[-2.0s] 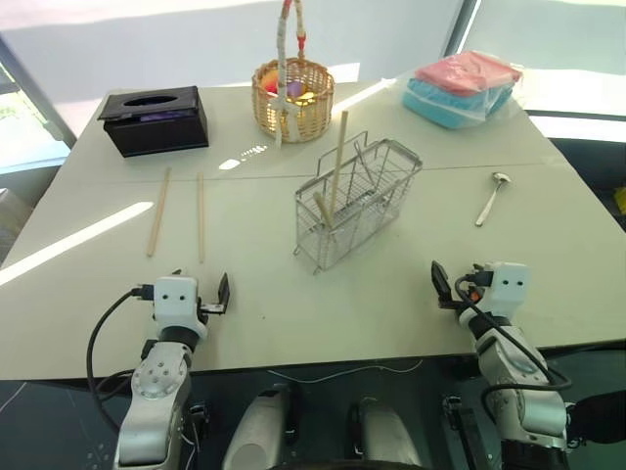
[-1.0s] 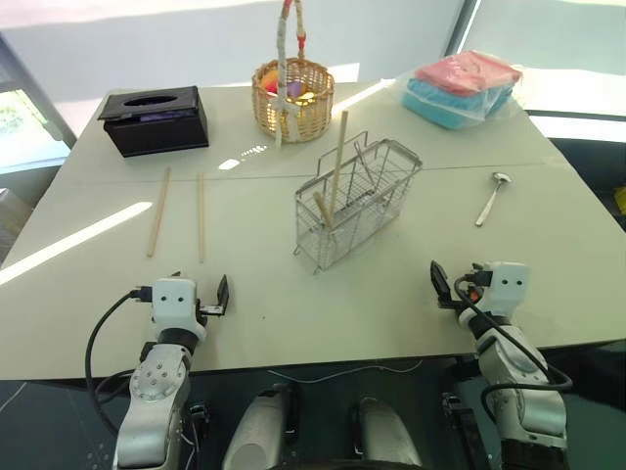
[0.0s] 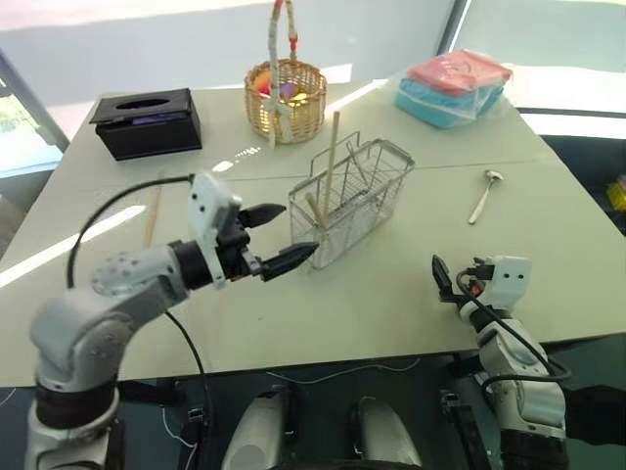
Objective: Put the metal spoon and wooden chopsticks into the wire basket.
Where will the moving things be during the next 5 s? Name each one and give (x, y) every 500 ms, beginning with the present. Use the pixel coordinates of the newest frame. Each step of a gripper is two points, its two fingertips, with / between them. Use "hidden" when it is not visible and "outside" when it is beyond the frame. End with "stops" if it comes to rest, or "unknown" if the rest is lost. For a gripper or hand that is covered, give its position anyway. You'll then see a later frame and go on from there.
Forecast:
left gripper: (287, 208)/(320, 244) (284, 225)/(304, 274) (281, 210)/(304, 258) (282, 205)/(311, 252) (283, 201)/(317, 248) (281, 199)/(317, 245) (276, 193)/(315, 237) (271, 184)/(313, 227) (269, 178)/(313, 221) (265, 175)/(310, 216) (262, 176)/(308, 214)
right gripper: (434, 255)/(476, 258) (434, 253)/(476, 256) (457, 191)/(505, 167) (452, 187)/(498, 162) (446, 191)/(488, 171) (442, 191)/(484, 173) (450, 190)/(492, 184) (445, 195)/(488, 188) (452, 196)/(494, 189) stops

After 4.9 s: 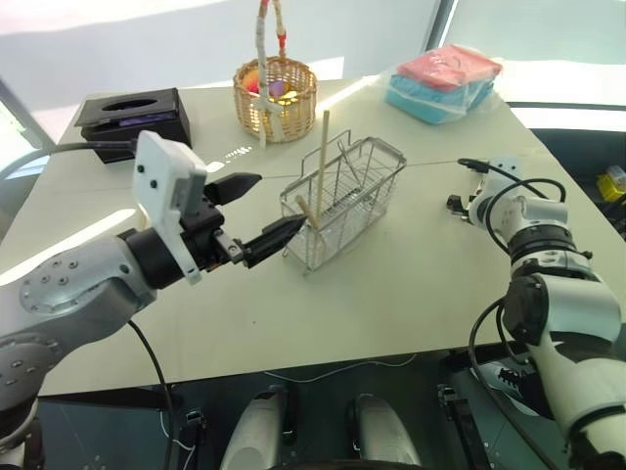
metal spoon: (477, 191) (477, 191) (471, 186) (458, 182) (433, 178) (429, 179) (435, 179) (431, 181) (428, 181) (426, 180) (422, 176)
left gripper: (262, 177)/(308, 215) (260, 171)/(306, 208) (259, 166)/(306, 202) (261, 160)/(309, 196) (266, 155)/(313, 192) (267, 157)/(314, 194) (266, 163)/(313, 200) (259, 169)/(306, 205) (256, 169)/(304, 204) (253, 166)/(302, 200) (250, 162)/(301, 194)
right gripper: (451, 200)/(492, 191) (451, 200)/(492, 191) (461, 196)/(479, 192) (463, 187)/(472, 185) (459, 167)/(468, 164) (440, 175)/(464, 169) (418, 190)/(457, 181) (414, 193)/(454, 185) (419, 196)/(441, 191) (423, 197)/(431, 194) (422, 195)/(428, 192)

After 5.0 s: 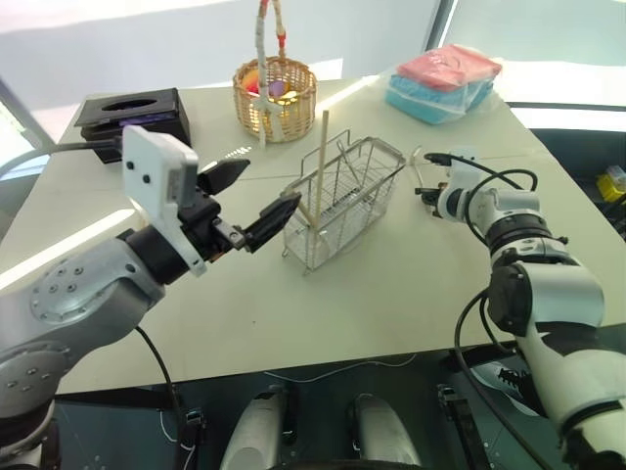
metal spoon: (422, 176) (439, 100) (449, 42) (414, 45) (382, 68) (375, 97) (377, 129) (380, 161) (381, 175) (385, 171) (389, 169)
wooden chopstick: (308, 216) (307, 216) (306, 215) (299, 211) (289, 203) (284, 198) (283, 197) (281, 196) (281, 196) stops
left gripper: (250, 162)/(301, 194) (259, 159)/(308, 191) (268, 155)/(314, 188) (271, 157)/(312, 189) (260, 144)/(302, 174) (253, 134)/(297, 168) (246, 140)/(288, 177) (238, 146)/(279, 185) (203, 167)/(246, 193) (164, 203)/(205, 209) (156, 228)/(199, 227)
right gripper: (422, 195)/(428, 192) (441, 128)/(447, 125) (449, 72)/(456, 68) (410, 83)/(417, 79) (376, 116)/(383, 113) (368, 134)/(380, 130) (366, 135)/(389, 130) (364, 137)/(399, 129) (377, 122)/(414, 106) (393, 219)/(407, 186) (394, 235)/(400, 195)

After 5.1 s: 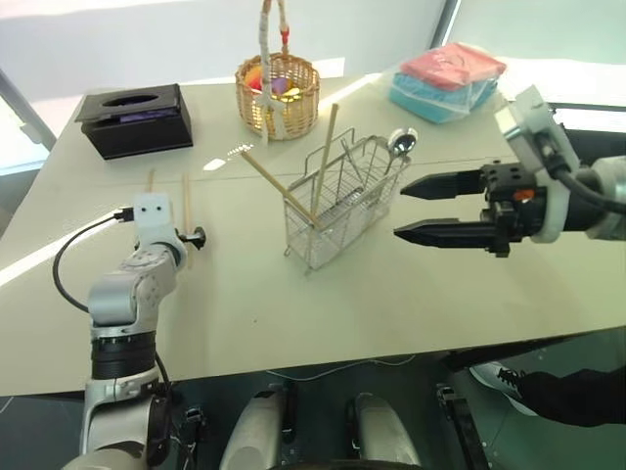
metal spoon: (389, 168) (395, 169) (393, 169) (384, 168) (395, 167) (398, 168) stops
wooden chopstick: (188, 221) (195, 218) (194, 219) (192, 221) (172, 108) (245, 62) (315, 70) (331, 84) (358, 88) (349, 116) (331, 152)
wooden chopstick: (144, 215) (152, 212) (150, 213) (142, 218) (147, 212) (152, 211) stops
wooden chopstick: (286, 193) (292, 192) (291, 192) (282, 194) (292, 191) (296, 190) stops
left gripper: (156, 232)/(200, 230) (162, 217)/(204, 215) (169, 219)/(206, 218) (184, 223)/(196, 223) (168, 114)/(176, 116) (244, 49)/(252, 53) (314, 71)/(321, 75) (327, 99)/(334, 103) (364, 65)/(371, 70) (355, 67)/(373, 77) (339, 70)/(372, 84)
right gripper: (393, 232)/(399, 192) (385, 227)/(392, 188) (382, 220)/(392, 181) (386, 214)/(396, 177) (393, 215)/(407, 181) (405, 210)/(422, 179) (403, 202)/(423, 176) (404, 192)/(424, 167) stops

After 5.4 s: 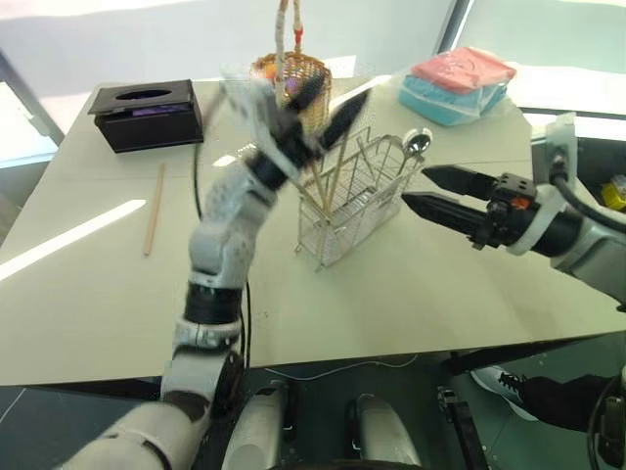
metal spoon: (402, 169) (399, 168) (399, 168) (399, 168) (395, 166) (385, 165) (394, 166) (396, 167) stops
wooden chopstick: (316, 180) (305, 185) (300, 192) (300, 192) (295, 192) (286, 192) (295, 192) (297, 192) stops
wooden chopstick: (155, 210) (152, 211) (153, 211) (153, 211) (146, 213) (129, 220) (145, 89) (223, 50) (326, 74) (359, 89) (378, 102)
wooden chopstick: (299, 190) (297, 190) (297, 190) (297, 190) (293, 191) (284, 192) (293, 191) (295, 191) stops
left gripper: (326, 71)/(371, 89) (189, 83)/(240, 82) (94, 177)/(139, 177) (107, 210)/(152, 209) (103, 212)/(148, 212) (124, 220)/(132, 220) (140, 84)/(148, 87) (220, 29)/(228, 33) (327, 51)/(335, 54) (351, 101)/(358, 106) (362, 137)/(367, 142)
right gripper: (401, 195)/(421, 170) (382, 224)/(394, 190) (367, 242)/(375, 204) (364, 233)/(376, 197) (371, 227)/(384, 193) (377, 221)/(390, 186) (376, 219)/(390, 185) (383, 228)/(397, 196) (395, 244)/(409, 214) (400, 243)/(416, 212) (400, 239)/(418, 209)

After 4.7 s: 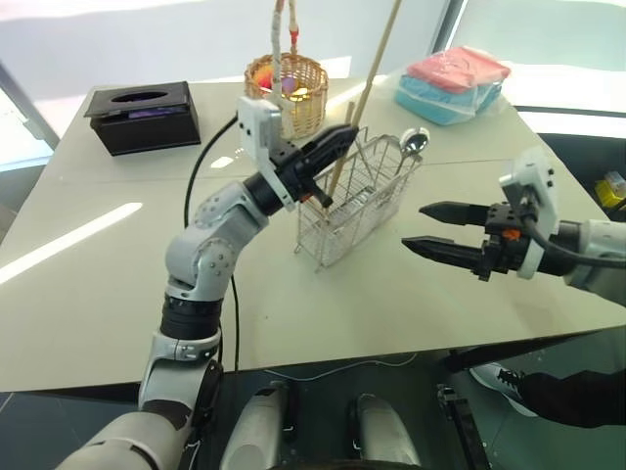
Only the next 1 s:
wooden chopstick: (366, 94) (386, 108) (351, 168)
left gripper: (352, 124)/(359, 129) (368, 146)/(373, 151) (342, 97)/(375, 113)

